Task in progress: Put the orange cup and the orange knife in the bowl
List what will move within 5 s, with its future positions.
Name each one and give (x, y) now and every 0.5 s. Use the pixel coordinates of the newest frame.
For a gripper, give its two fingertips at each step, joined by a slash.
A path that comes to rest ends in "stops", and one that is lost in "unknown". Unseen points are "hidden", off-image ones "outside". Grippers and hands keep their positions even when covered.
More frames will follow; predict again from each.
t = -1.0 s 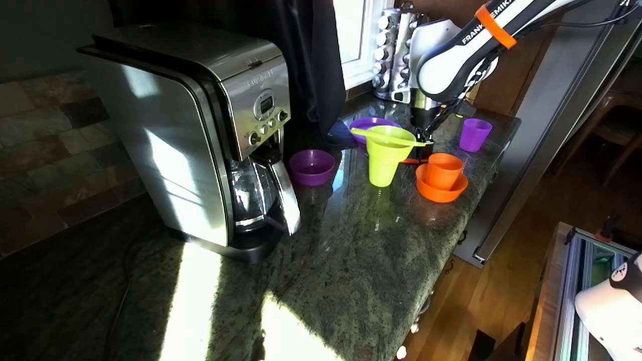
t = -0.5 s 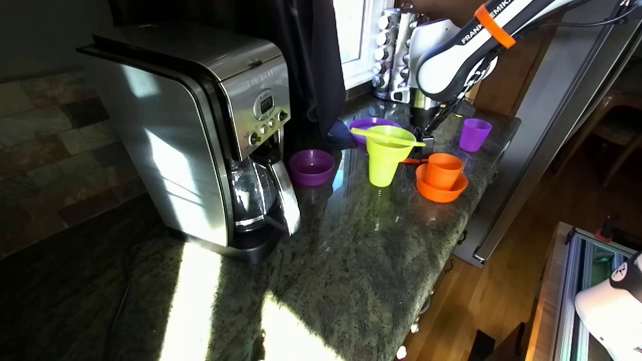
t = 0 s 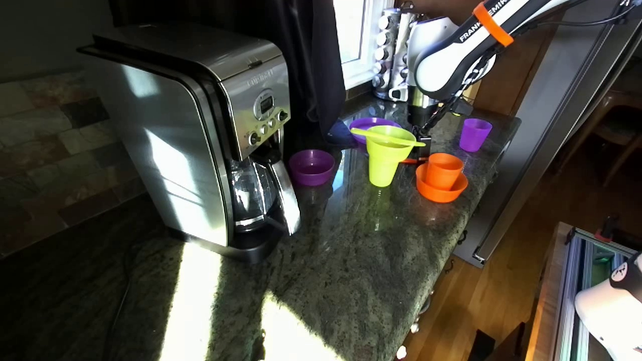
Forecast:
orange plastic knife: (424, 162) (424, 162) (427, 161) (431, 160) (442, 151) (454, 138) (463, 131) (465, 132) (458, 131) (448, 132) (439, 137)
gripper: (416, 152)/(420, 166) (414, 154)/(418, 166) (413, 160)/(415, 164) (415, 158)/(416, 161) (427, 148)/(429, 150) (445, 131)/(449, 132) (456, 120)/(462, 121) (456, 127)/(464, 128) (452, 123)/(460, 124) (440, 123)/(449, 125) (433, 129)/(441, 131)

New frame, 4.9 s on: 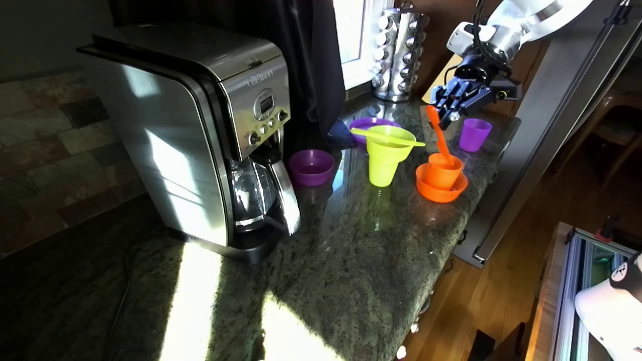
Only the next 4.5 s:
orange plastic knife: (439, 136) (436, 143) (434, 148) (434, 159) (434, 165) stops
gripper: (434, 128)/(442, 130) (431, 136)/(439, 137) (430, 139)/(440, 141) (423, 134)/(453, 139) (423, 123)/(455, 129) (421, 111)/(440, 120) (438, 109)/(450, 122) (459, 120)/(466, 134) (459, 123)/(466, 137) (459, 109)/(464, 123)

